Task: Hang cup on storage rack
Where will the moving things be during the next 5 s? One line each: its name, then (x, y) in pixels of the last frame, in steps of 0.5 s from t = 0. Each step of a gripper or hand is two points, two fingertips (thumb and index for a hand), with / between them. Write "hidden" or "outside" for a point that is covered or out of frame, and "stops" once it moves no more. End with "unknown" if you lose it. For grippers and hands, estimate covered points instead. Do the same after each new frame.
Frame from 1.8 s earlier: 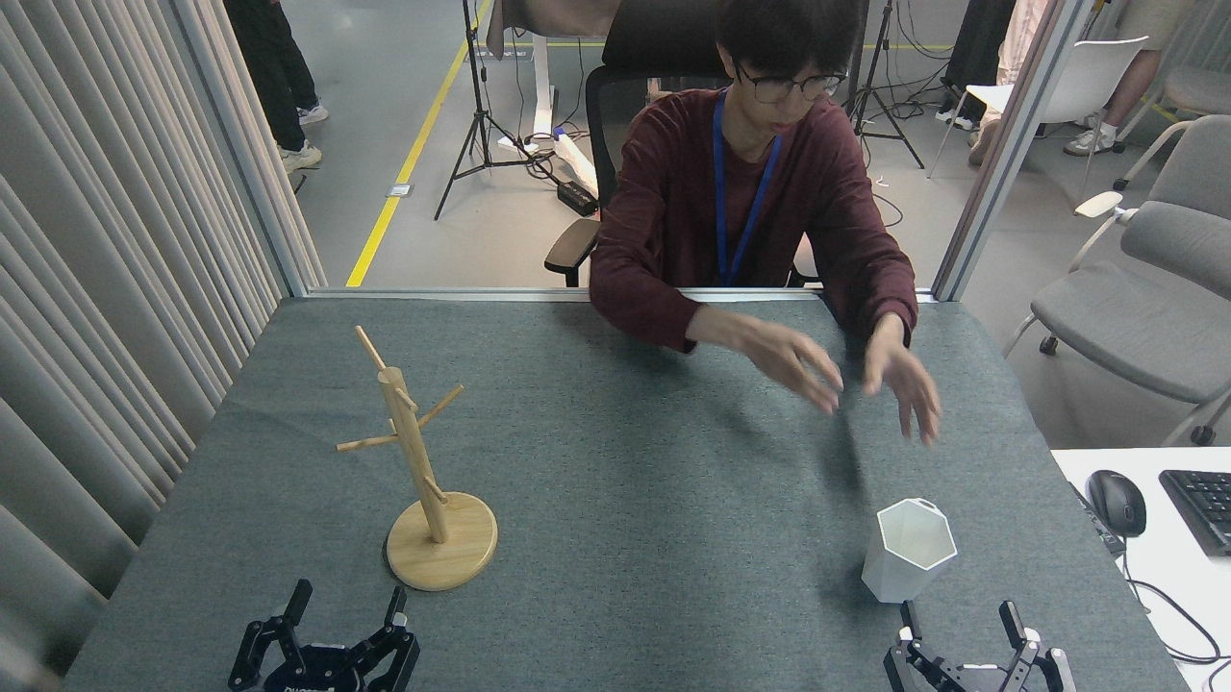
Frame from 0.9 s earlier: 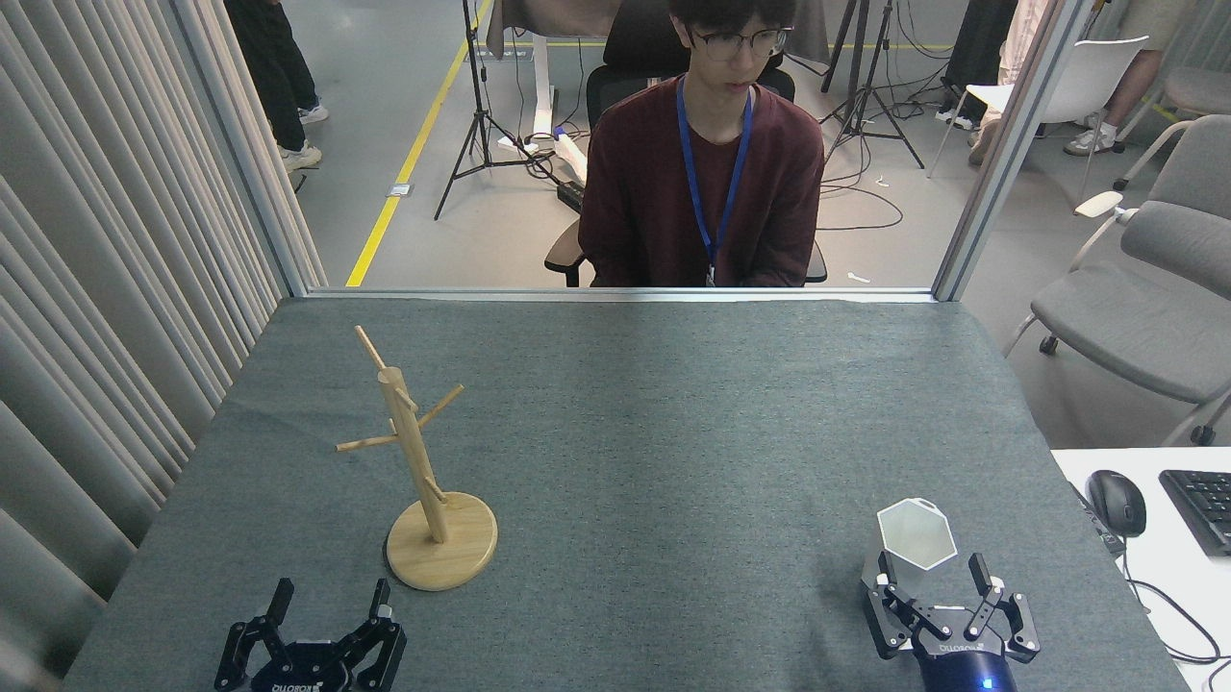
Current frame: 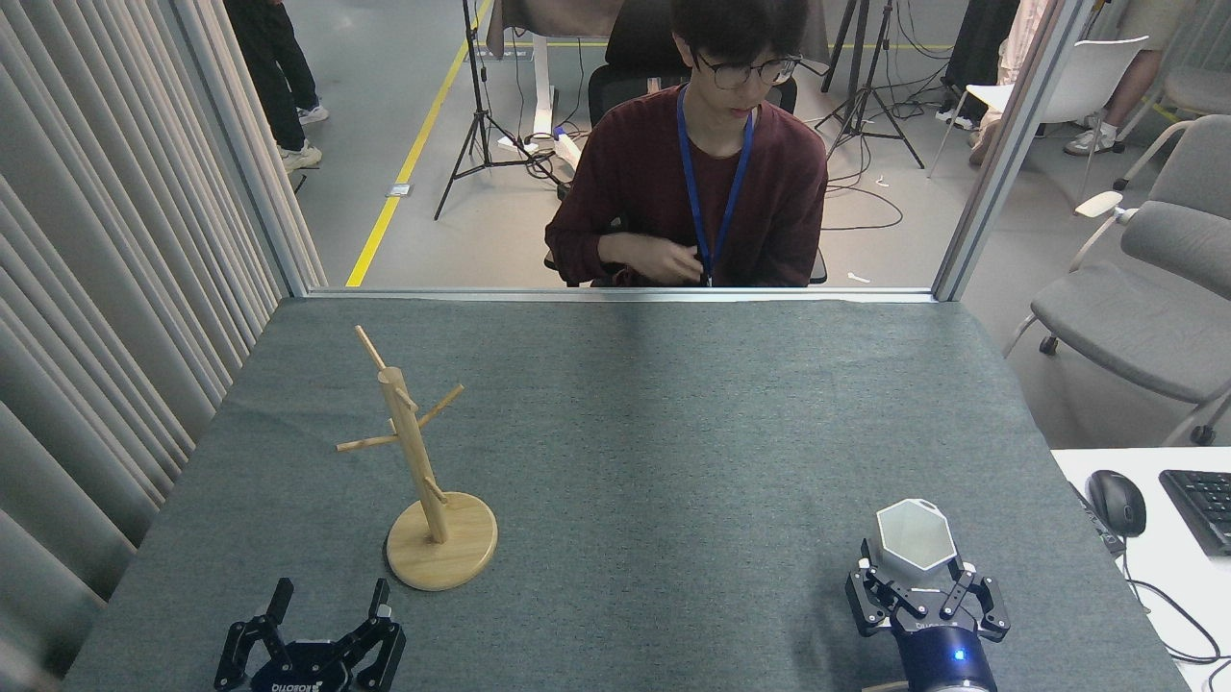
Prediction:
white hexagonal cup: (910, 550) (907, 505) (765, 469) (636, 484) (584, 514) (555, 529) (552, 536) (550, 541) stops
human hand on the left: (694, 252)/(702, 269) (673, 68)/(677, 49) (675, 58)/(677, 35) (675, 56)/(675, 29) (679, 61)/(677, 32) (681, 68)/(679, 43) (677, 71)/(674, 43) (674, 63)/(663, 32) (672, 65)/(660, 34) (673, 72)/(663, 46) (670, 76)/(659, 51)
robot's left gripper: (310, 582)/(396, 584) (326, 570)/(410, 574) (470, 574)/(549, 601) (544, 559)/(621, 593) (546, 546)/(624, 580) (545, 542)/(624, 575) (545, 542)/(623, 576) (543, 539)/(622, 573) (561, 536)/(608, 557) stops
robot's right gripper: (934, 537)/(880, 536) (938, 492)/(892, 491) (789, 453)/(741, 461) (656, 474)/(606, 491) (609, 497)/(559, 518) (577, 517)/(527, 541) (576, 522)/(525, 546) (573, 525)/(519, 548) (575, 525)/(521, 547) (592, 518)/(506, 557) (687, 449)/(594, 467)

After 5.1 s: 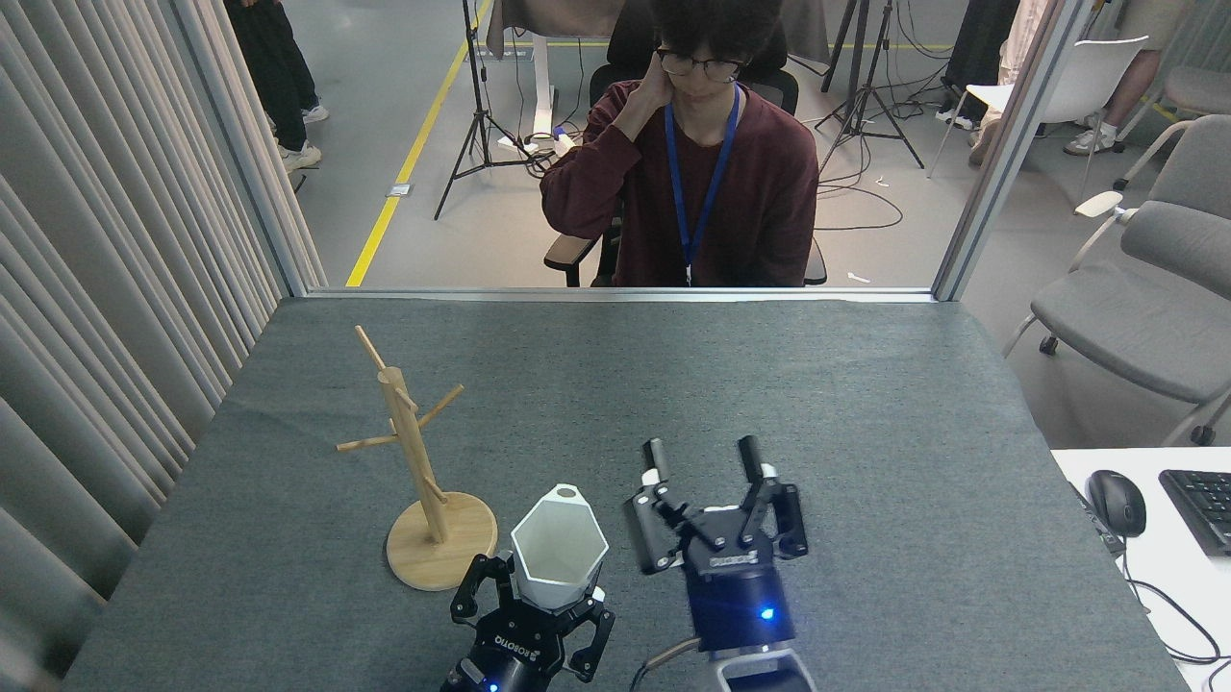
white hexagonal cup: (558, 548) (539, 548) (427, 541) (339, 540) (305, 515) (321, 484) (348, 482) (365, 483) (369, 484) (380, 488) (381, 488)
robot's left gripper: (561, 539)/(611, 561) (541, 538)/(592, 558) (430, 525)/(486, 534) (334, 534)/(392, 532) (285, 510)/(344, 505) (304, 474)/(362, 474) (328, 472)/(394, 477) (335, 467)/(421, 477) (337, 503)/(424, 513) (320, 548)/(412, 555) (374, 579)/(458, 593)
robot's right gripper: (748, 435)/(659, 438) (909, 535)/(823, 545) (966, 583)/(879, 582) (964, 580)/(878, 578) (960, 571)/(874, 569) stops

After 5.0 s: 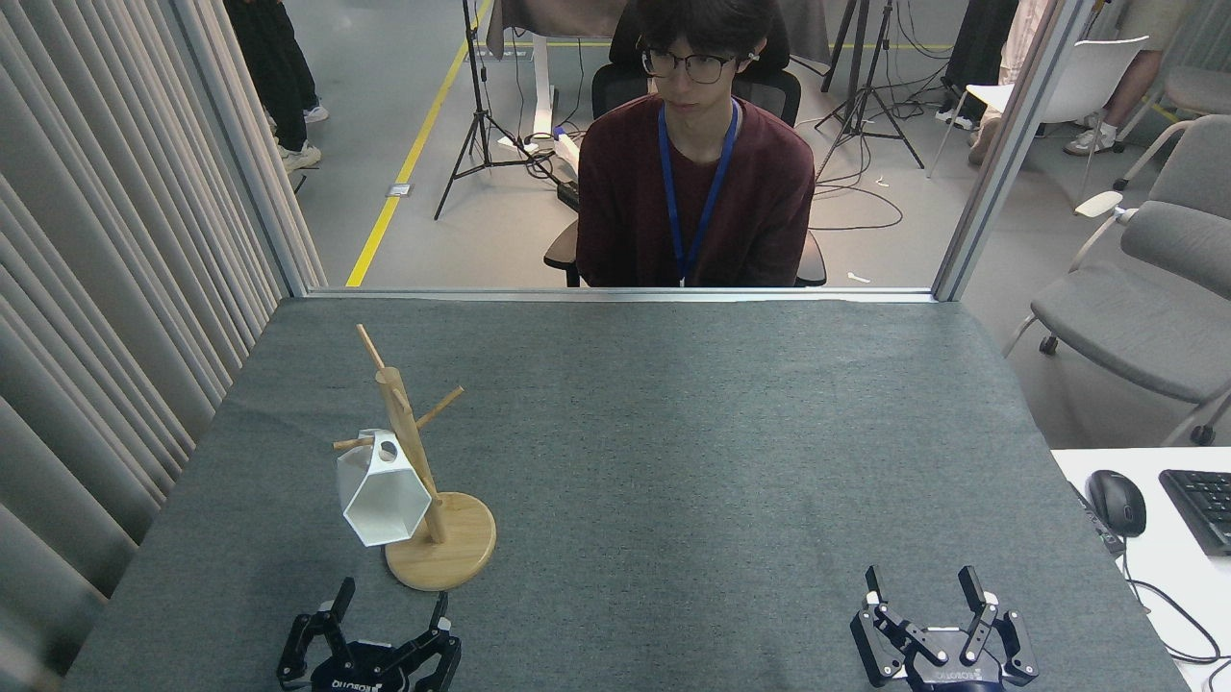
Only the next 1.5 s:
robot's left gripper: (376, 582)/(459, 597) (339, 591)/(427, 594) (326, 594)/(415, 593) (327, 591)/(416, 590)

